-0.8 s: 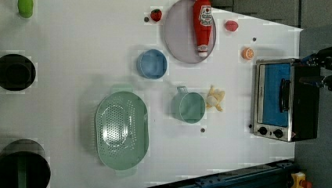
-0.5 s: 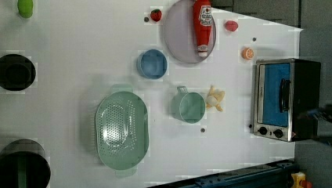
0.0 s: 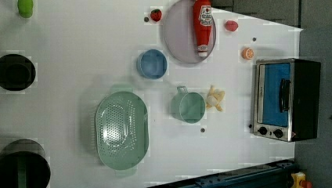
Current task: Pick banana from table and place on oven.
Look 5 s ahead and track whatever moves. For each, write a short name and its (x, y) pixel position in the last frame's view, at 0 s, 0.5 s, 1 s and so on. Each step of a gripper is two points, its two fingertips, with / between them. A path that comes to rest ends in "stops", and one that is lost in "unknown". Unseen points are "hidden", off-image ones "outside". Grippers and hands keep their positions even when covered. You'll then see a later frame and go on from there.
peeled toy banana: (215, 99) (215, 99) (215, 99) (215, 99) (215, 99) (219, 103) (254, 100) (294, 96) (323, 96) (317, 98) (311, 101)
black robot gripper: outside (271, 93)/(280, 115) (237, 95)/(248, 114) (219, 95)/(229, 111) (214, 94)/(221, 107) (219, 97)/(226, 107) (256, 91)/(263, 102) (298, 85)/(304, 100) (326, 85)/(330, 102) (320, 89)/(327, 103) (315, 93)/(321, 105)

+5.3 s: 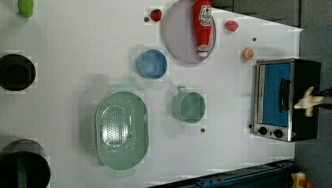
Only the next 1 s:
black robot gripper: (312, 95)/(318, 105) (313, 96)/(323, 111) outside

